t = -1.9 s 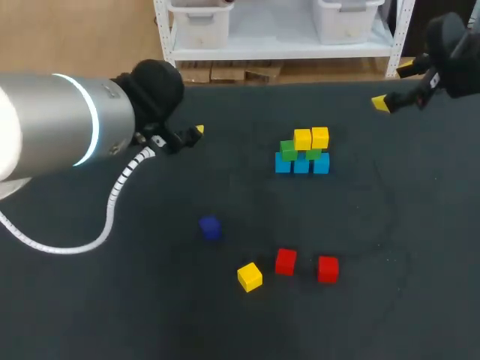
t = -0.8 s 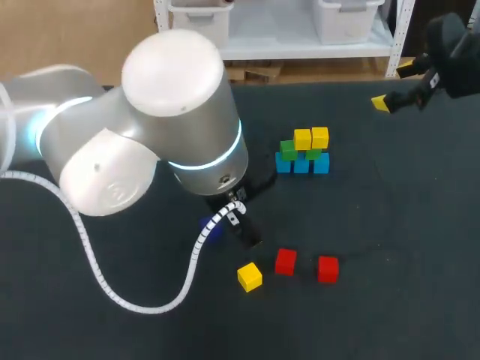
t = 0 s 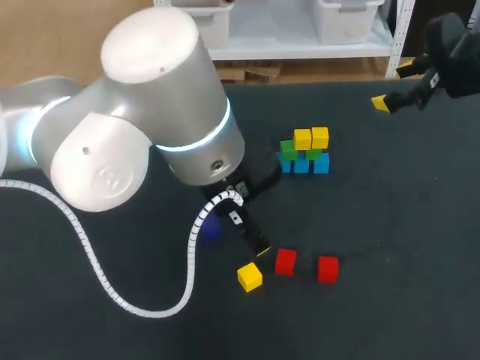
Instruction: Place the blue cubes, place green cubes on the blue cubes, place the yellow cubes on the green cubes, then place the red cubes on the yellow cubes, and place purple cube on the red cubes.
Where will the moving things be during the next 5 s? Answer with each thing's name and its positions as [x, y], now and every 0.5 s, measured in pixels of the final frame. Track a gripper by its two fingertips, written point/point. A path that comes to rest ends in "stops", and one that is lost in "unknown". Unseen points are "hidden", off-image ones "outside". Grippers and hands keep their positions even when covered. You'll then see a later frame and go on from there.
yellow cube: [250, 277] [250, 277] [250, 277] [249, 276] [246, 265] [248, 220] [248, 165] [256, 137] [272, 137] [278, 135] [282, 134]
robot's left gripper: [237, 213]/[260, 249] [242, 225]/[262, 263] [242, 246]/[269, 283] [231, 256]/[257, 293] [241, 266]/[249, 279] [246, 212]/[248, 226] [246, 157]/[246, 170] [255, 126]/[255, 139] [272, 131]/[273, 143] [277, 132]/[278, 143] [281, 128]/[282, 139]

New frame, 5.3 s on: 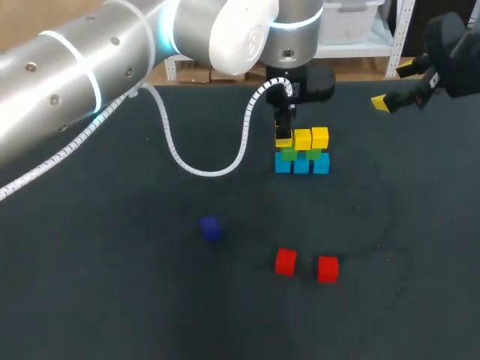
robot's left gripper: [282, 130]/[283, 141] [285, 132]/[286, 143] [286, 134]/[287, 145] [286, 134]/[287, 144] [285, 134]/[286, 144] [286, 133]/[287, 144] [285, 132]/[286, 146] [281, 121]/[285, 150] [250, 137]/[265, 171] [214, 159]/[239, 196] [182, 173]/[209, 212]

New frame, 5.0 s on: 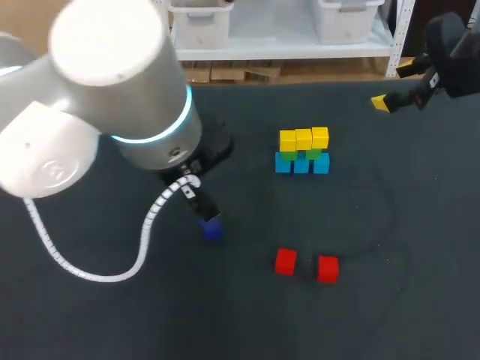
robot's left gripper: [182, 173]/[209, 212] [175, 167]/[202, 206] [163, 157]/[192, 195] [152, 139]/[181, 176] [147, 129]/[176, 167] stops
robot's right gripper: [376, 103]/[399, 75] [376, 103]/[399, 75] [376, 103]/[399, 75] [376, 103]/[399, 75] [376, 103]/[399, 75] [376, 103]/[399, 75] [383, 125]/[396, 88] [373, 190]/[374, 147] [364, 233]/[367, 187] [351, 268]/[350, 222] [344, 282]/[339, 237]

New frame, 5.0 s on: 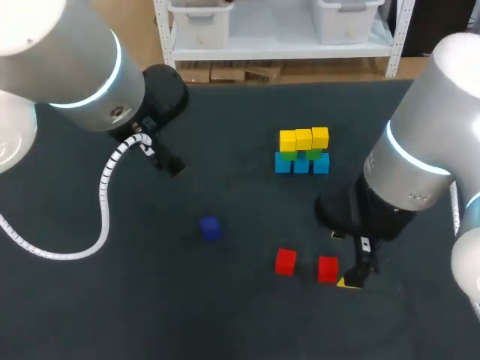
red cube: [328, 269] [328, 270] [329, 270] [334, 244] [340, 164] [328, 129] [316, 115] [315, 119] [313, 123] stops
robot's right gripper: [344, 282]/[339, 237] [339, 292]/[330, 247] [334, 276]/[331, 261] [340, 254]/[337, 238] [347, 159]/[344, 143] [335, 130]/[332, 115] [321, 117]/[319, 104] [321, 120]/[319, 108] [318, 124]/[316, 112] stops

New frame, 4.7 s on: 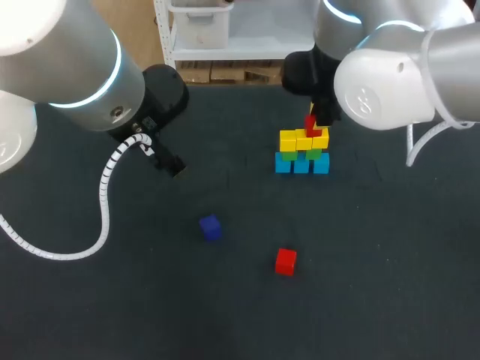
robot's right gripper: [319, 127]/[316, 115] [318, 127]/[315, 116] [318, 130]/[315, 113] [318, 124]/[315, 106] [335, 107]/[334, 79] [364, 90]/[374, 51] [396, 77]/[416, 42] [425, 82]/[452, 52] [436, 88]/[466, 60] stops

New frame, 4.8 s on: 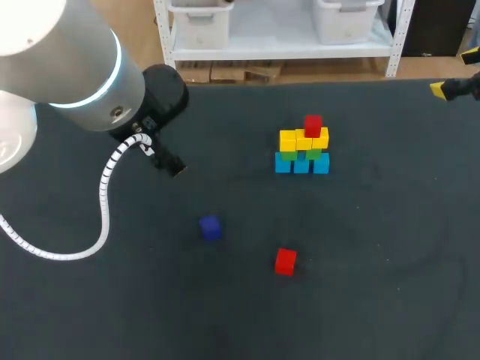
red cube: [286, 262] [286, 262] [286, 262] [286, 262] [286, 262] [285, 262] [282, 256] [270, 221] [256, 169] [264, 137] [279, 118]
robot's left gripper: [147, 129]/[176, 166] [180, 134]/[196, 179] [248, 188]/[243, 233] [277, 219]/[271, 261] [288, 228]/[286, 267] [291, 237]/[289, 277] [290, 246]/[290, 263] [270, 213]/[271, 228] [259, 152]/[259, 169] [264, 125]/[263, 140] [286, 105]/[286, 118]

